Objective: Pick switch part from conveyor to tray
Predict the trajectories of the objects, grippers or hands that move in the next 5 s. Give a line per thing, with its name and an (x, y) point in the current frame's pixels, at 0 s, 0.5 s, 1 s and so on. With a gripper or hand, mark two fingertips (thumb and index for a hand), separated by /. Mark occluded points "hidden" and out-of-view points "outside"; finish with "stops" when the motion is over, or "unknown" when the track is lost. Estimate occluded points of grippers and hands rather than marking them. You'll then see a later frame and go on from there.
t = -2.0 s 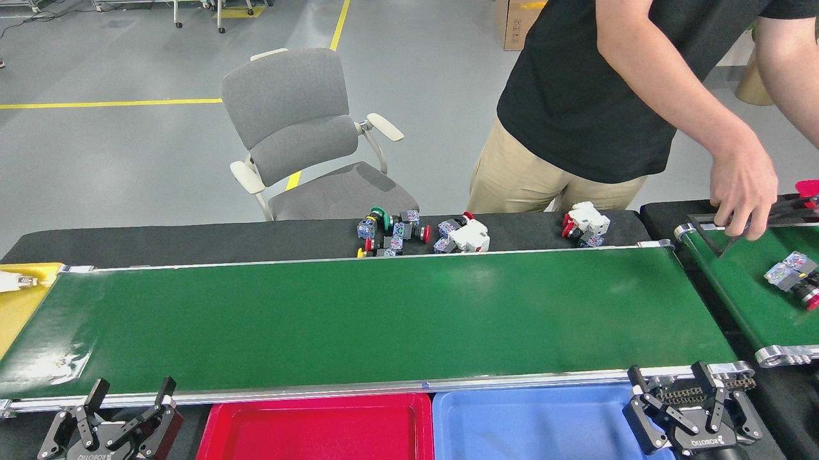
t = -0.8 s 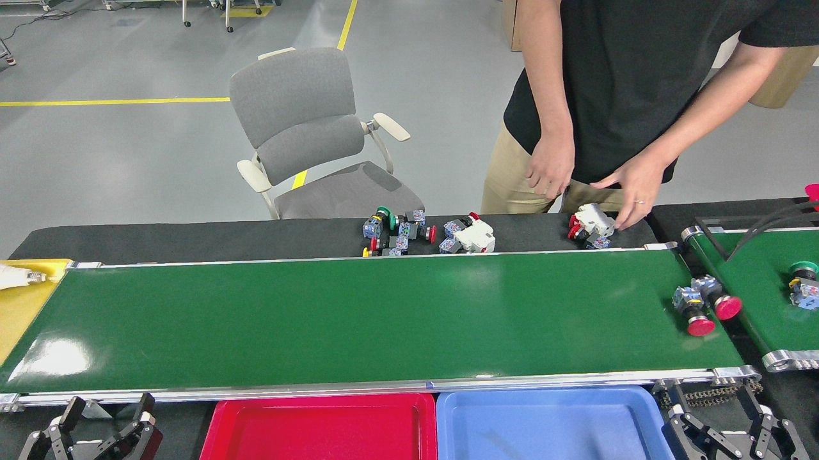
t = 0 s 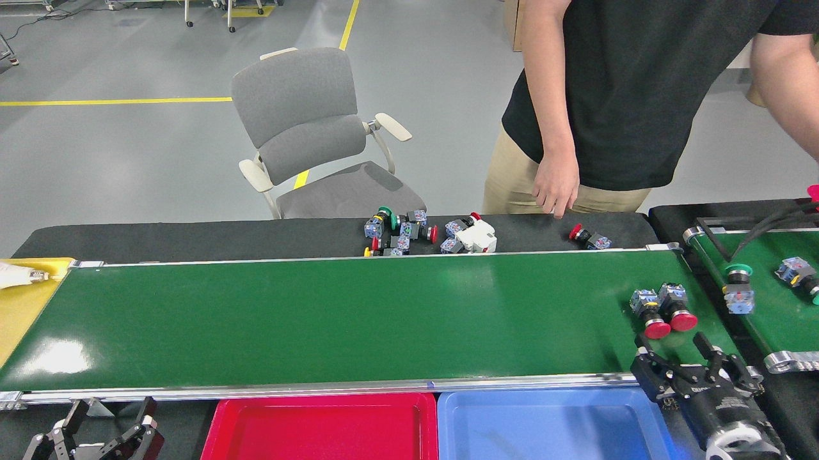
red push-button switch: (650, 313) (629, 317) (604, 314) (594, 303) (427, 381) (359, 413) (355, 414) (356, 414) (356, 414) (340, 410) (308, 413)
red push-button switch: (678, 307) (656, 310) (629, 309) (614, 300) (429, 400) hidden hidden hidden hidden hidden hidden
green push-button switch: (738, 289) (676, 298) (648, 291) (622, 285) (603, 293) (574, 293) (539, 290) (515, 290) (488, 291) (465, 291) (429, 292)
green push-button switch: (800, 279) (777, 287) (723, 300) (676, 314) (656, 319) (625, 319) (588, 316) (563, 317) (531, 312) (409, 426) hidden
white circuit breaker: hidden (813, 275) (796, 281) (769, 285) (724, 297) (706, 305) (669, 302) (646, 303) (619, 303) (594, 304) (557, 301)
white circuit breaker: (476, 235) (484, 235) (501, 236) (687, 194) hidden (806, 315) (771, 312) (711, 336) (664, 357) (632, 363) (591, 359)
red push-button switch: (590, 238) (632, 239) (618, 226) hidden hidden hidden (811, 282) (785, 285) (736, 292) (665, 299) (617, 297)
red push-button switch: (418, 231) (426, 231) (426, 231) (427, 231) (435, 231) (435, 231) (428, 231) (527, 211) (762, 278) (800, 298) (745, 305)
red push-button switch: (462, 225) (470, 225) (471, 226) (472, 225) (481, 226) (480, 226) (475, 229) (594, 198) hidden (815, 281) (785, 280)
green push-button switch: (377, 222) (385, 221) (385, 221) (386, 221) (394, 221) (394, 221) (385, 221) (386, 221) (386, 221) (391, 221) (400, 224)
green push-button switch: (408, 220) (416, 218) (416, 218) (417, 218) (425, 218) (424, 218) (415, 218) (413, 218) (413, 218) (417, 218) (427, 221)
yellow push-button switch: (383, 253) (390, 252) (390, 252) (392, 252) (399, 252) (399, 252) (392, 252) (393, 252) (393, 252) (397, 252) (388, 252)
red push-button switch: (390, 244) (398, 243) (398, 243) (399, 243) (407, 243) (407, 243) (399, 243) (403, 244) (403, 244) (407, 244) (398, 245)
hand on the left: (573, 204)/(559, 217) (578, 212)/(566, 230) (516, 224)/(483, 245) (693, 177)/(678, 209) (775, 198)/(768, 216) (464, 197)/(440, 198) (427, 235)/(407, 230) (541, 202)/(524, 220) (769, 255)/(758, 283) (610, 192)/(597, 207) (464, 191)/(447, 200)
hand on the right: outside (619, 216)/(646, 245) (613, 210)/(631, 225) outside outside (599, 181)/(605, 203) (476, 219)/(478, 251) (594, 187)/(592, 213) outside (815, 166)/(818, 192) (624, 174)/(626, 188)
robot's left gripper: (87, 404)/(150, 401) (98, 397)/(160, 397) (100, 396)/(161, 395) (100, 401)/(161, 399) (102, 398)/(163, 398) (106, 393)/(168, 394) (99, 399)/(162, 400) (101, 394)/(163, 395) (102, 392)/(164, 393) (103, 386)/(165, 387) (108, 390)/(171, 392)
robot's right gripper: (697, 338)/(643, 338) (676, 333)/(625, 335) (622, 308)/(604, 310) (603, 300)/(598, 301) (453, 368)/(422, 416) (503, 346)/(465, 383) (657, 366)/(600, 365) (587, 319)/(549, 322) (559, 314)/(552, 316) (434, 361)/(402, 408) (552, 369)/(507, 396)

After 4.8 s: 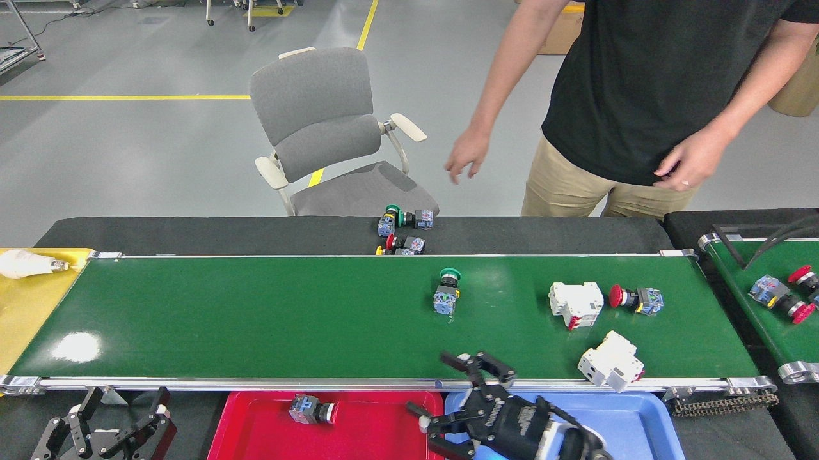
red push-button switch: (314, 410) (300, 417) (301, 417) (302, 416) (299, 416) (295, 418) (302, 416) (309, 413) (315, 411) stops
green push-button switch: (447, 291) (403, 292) (376, 293) (349, 294) (320, 295) (302, 302) (336, 428) (341, 457) stops
white circuit breaker: (576, 303) (531, 299) (504, 300) (476, 300) (447, 300) (415, 302) (398, 304) (379, 304) (356, 304) (331, 303) (307, 303)
white circuit breaker: (610, 362) (563, 356) (533, 356) (498, 355) (477, 354) (590, 396) (629, 435) (638, 436) stops
red push-button switch: (636, 299) (590, 293) (563, 294) (536, 294) (507, 294) (475, 295) (459, 298) (440, 300) (418, 300) (392, 299) (368, 299)
red push-button switch: (781, 299) (694, 314) (660, 318) (632, 319) (601, 318) (568, 318) (552, 323) (532, 327) (508, 327) (477, 319) (454, 300)
red push-button switch: (806, 282) (753, 276) (690, 299) (656, 305) (626, 304) (594, 304) (578, 310) (559, 314) (537, 315) (510, 314) (487, 312)
green push-button switch: (388, 221) (417, 229) (738, 262) (785, 274) (746, 273) (695, 275) (677, 280) (661, 284) (642, 287) (616, 286) (591, 286)
green push-button switch: (415, 218) (445, 225) hidden hidden (814, 286) (789, 282) (773, 291) (724, 294) (674, 295) (647, 294) (622, 293)
green push-button switch: hidden hidden hidden hidden (809, 248) (783, 250) (767, 259) (753, 276) (733, 296) (700, 314) (675, 313)
yellow push-button switch: (395, 252) (377, 253) (378, 253) (379, 253) (377, 253) (409, 249) (688, 194) (777, 233) (797, 281) (752, 281) (676, 270)
red push-button switch: (406, 244) (388, 245) (388, 244) (389, 244) (387, 245) (417, 241) (695, 179) hidden hidden (804, 271) (779, 275)
hand on the left: (470, 176)/(454, 183) (456, 212)/(436, 225) (748, 192)/(747, 199) (645, 189)/(636, 199) (436, 228)/(401, 243) (428, 231)/(400, 251) (695, 163)/(683, 206) (646, 166)/(635, 194) (557, 185)/(543, 194) (609, 191)/(596, 200) (587, 190)/(573, 199)
hand on the right: (657, 172)/(658, 185) (578, 176)/(580, 191) (641, 163)/(641, 174) (666, 174)/(659, 183) (637, 187)/(638, 194) (624, 186)/(625, 191) (651, 183)/(649, 189) (677, 192)/(675, 198) (699, 200)/(696, 207) (717, 198)/(711, 208) (719, 202)/(719, 209)
robot's left gripper: (103, 391)/(165, 392) (186, 370)/(242, 383) (281, 333)/(332, 350) (295, 307)/(342, 319) (295, 301)/(341, 310) (293, 305)/(295, 306) (303, 432)/outside (220, 407)/(276, 418) (216, 365)/(275, 374) (295, 315)/(346, 325) (278, 308)/(327, 313)
robot's right gripper: (445, 355)/(412, 401) (645, 405)/(590, 414) (609, 376)/(556, 391) (525, 345)/(480, 369) (478, 351)/(468, 357) (573, 374)/(550, 386) (680, 414)/(623, 423) (677, 395)/(621, 402) (580, 338)/(531, 352) (527, 323)/(479, 337) (495, 303)/(474, 309)

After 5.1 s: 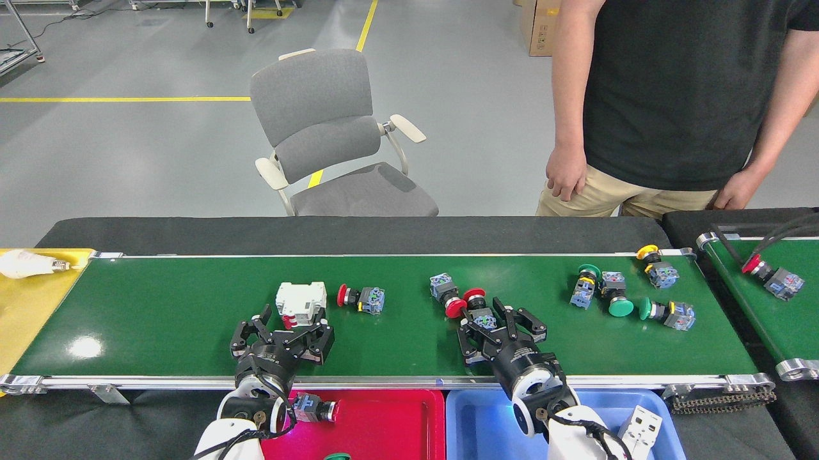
red push-button switch: (315, 409) (306, 412) (301, 414) (302, 414) (307, 413) (316, 409) (328, 405) (325, 404) (308, 410) (283, 416) (273, 421)
white circuit breaker: (301, 303) (281, 299) (281, 317) (337, 370) (429, 405) (491, 429) (507, 436) (504, 434) (488, 431) (470, 425) (463, 425)
white circuit breaker: (640, 433) (627, 429) (621, 426) (625, 427) (630, 430) (641, 434) (653, 438) (652, 437) (630, 430) (605, 418) (594, 415)
red push-button switch: (362, 299) (330, 295) (311, 297) (292, 301) (269, 301) (255, 296) (245, 290) (215, 290) (168, 300) (114, 316) (158, 360)
red push-button switch: (448, 295) (412, 295) (377, 297) (353, 298) (330, 299) (314, 296) (302, 292) (273, 291) (232, 296) (182, 305) (159, 329)
red push-button switch: (481, 312) (454, 312) (371, 440) (363, 455) (365, 454) (374, 453) (384, 449) (382, 448) (367, 451) (343, 454) (330, 457)
green push-button switch: (585, 286) (549, 284) (513, 283) (489, 284) (467, 285) (452, 287) (440, 287) (408, 285) (364, 287) (314, 294) (274, 300)
green push-button switch: (616, 293) (579, 290) (542, 289) (518, 291) (497, 293) (481, 294) (468, 295) (437, 293) (392, 294) (343, 299) (304, 304)
green push-button switch: (668, 313) (629, 308) (592, 306) (568, 308) (545, 311) (528, 314) (514, 317) (481, 312) (434, 312) (364, 381) (332, 421)
yellow push-button switch: (657, 267) (620, 263) (585, 261) (562, 263) (543, 265) (530, 269) (520, 271) (489, 269) (445, 266) (395, 268) (358, 272)
red push-button switch: (773, 276) (746, 282) (667, 303) (644, 306) (622, 309) (607, 314) (594, 318) (559, 316) (513, 312) (462, 310) (424, 312)
hand on the left: (581, 190)/(567, 199) (565, 190)/(553, 199) (607, 148)/(599, 156) (787, 4)/(800, 10) outside outside outside outside outside outside outside
hand on the right: (718, 203)/(720, 210) (706, 201)/(710, 207) (682, 198)/(693, 203) (677, 199)/(690, 205) (685, 202)/(696, 208) (701, 209)/(714, 214) (723, 216)/(736, 222) (719, 214)/(732, 219) (694, 204)/(706, 209) (656, 194)/(668, 199) (643, 188)/(654, 193)
robot's left gripper: (274, 310)/(323, 314) (260, 298)/(308, 299) (279, 305)/(287, 306) (350, 374)/(364, 384) (462, 394)/(512, 439) (448, 386)/(500, 426) (222, 357)/(280, 362) (218, 290)/(269, 290) (168, 299)/(220, 292) (89, 329)/(123, 318) (141, 335)/(150, 334)
robot's right gripper: (485, 304)/(473, 308) (447, 310)/(445, 311) (388, 395)/(353, 448) (613, 362)/(559, 366) (623, 333)/(567, 334) (617, 330)/(562, 335) (563, 316)/(514, 333) (500, 307)/(465, 322) (456, 311)/(452, 313) (342, 374)/(309, 428) (463, 322)/(419, 353)

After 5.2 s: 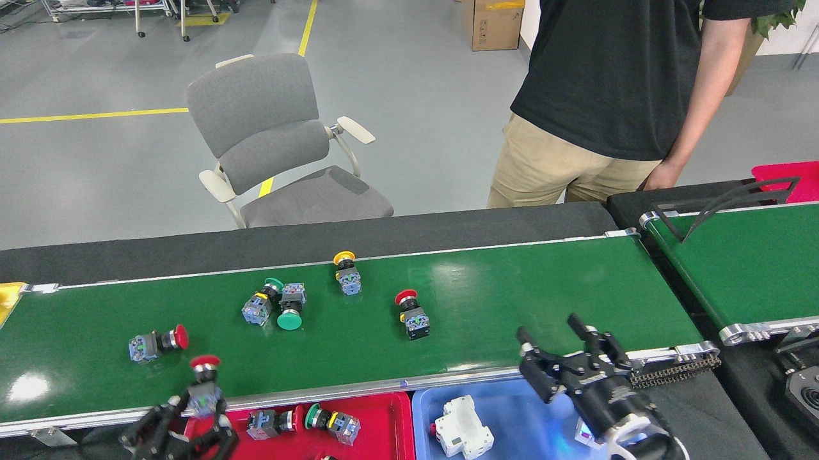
red push-button switch: (205, 386) (211, 459) hidden hidden hidden hidden hidden hidden hidden hidden hidden
red push-button switch: (159, 342) (134, 359) (105, 363) (60, 373) (24, 382) (6, 385) hidden hidden hidden hidden hidden
green push-button switch: (262, 302) (239, 304) (212, 307) (173, 316) (134, 321) (101, 326) (80, 326) (56, 328) (24, 331) (10, 332) hidden
green push-button switch: (292, 305) (268, 308) (241, 310) (203, 318) (166, 325) (169, 355) (236, 420) (276, 456) stops
yellow push-button switch: (347, 273) (326, 276) (302, 278) (265, 284) (230, 289) (200, 293) (179, 294) (156, 296) (125, 300) (94, 305) (65, 308)
red push-button switch: (412, 314) (390, 318) (363, 321) (325, 326) (288, 331) (256, 336) (232, 338) (207, 340) (173, 345) (140, 350) (141, 360)
robot's left gripper: (194, 375)/(211, 379) (246, 438)/outside (105, 430)/(171, 428) (143, 355)/(198, 354) (145, 338)/(196, 334) (147, 326)/(153, 325) (243, 440)/outside (156, 440)/(216, 442) (107, 400)/(171, 391) (93, 365)/(153, 354) (112, 354)/(126, 352)
robot's right gripper: (556, 320)/(509, 334) (667, 362)/(611, 369) (683, 362)/(625, 369) (682, 360)/(624, 366) (682, 358)/(625, 366) (675, 357)/(618, 367) stops

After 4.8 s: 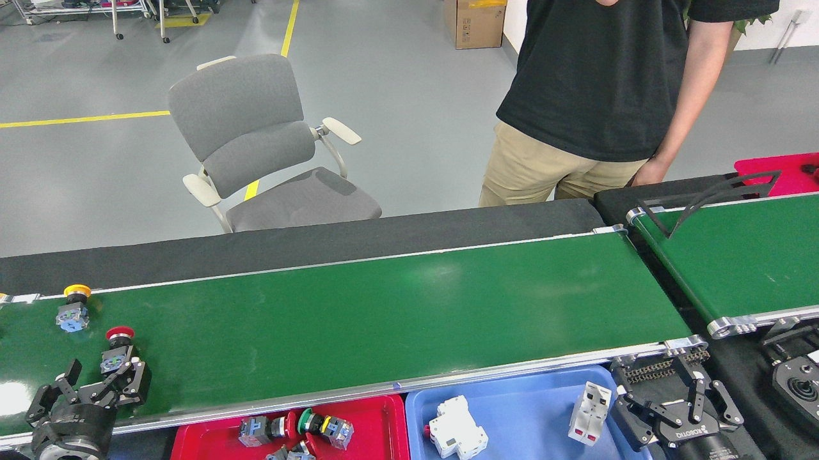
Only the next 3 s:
red push-button switch: (265, 429) (269, 427) (271, 426) (271, 425) (272, 424) (286, 419) (294, 415)
white circuit breaker: (456, 428) (460, 428) (461, 429) (462, 429) (463, 429) (473, 431) (480, 432)
white circuit breaker: (590, 413) (594, 416) (596, 417) (596, 417) (597, 418) (609, 425) (617, 429)
green push-button switch: (271, 457) (276, 456) (278, 456) (278, 456) (279, 456) (292, 452) (301, 450)
green push-button switch: (326, 427) (330, 427) (331, 426) (332, 425) (334, 425) (344, 422) (351, 420)
yellow push-button switch: (74, 308) (52, 308) (24, 309) (7, 303) (3, 304) (4, 308) (5, 310)
red push-button switch: (119, 353) (172, 371) (213, 448) (226, 459) (230, 459) (242, 455) (250, 452)
hand on the left: outside outside (617, 96)/(613, 115) (516, 140)/(509, 151) (478, 146)/(470, 157) (423, 173)/(416, 183) (392, 189)/(384, 199)
hand on the right: (632, 184)/(644, 189) (640, 185)/(652, 190) (643, 179)/(635, 188) (639, 182)/(635, 190) (625, 187)/(634, 193) (582, 185)/(588, 193) (557, 184)/(561, 193)
robot's left gripper: (94, 355)/(123, 349) (152, 362)/(172, 362) (195, 421)/(248, 440) (58, 445)/(128, 437) (60, 439)/(130, 432) (83, 413)/(149, 408) (100, 388)/(164, 386)

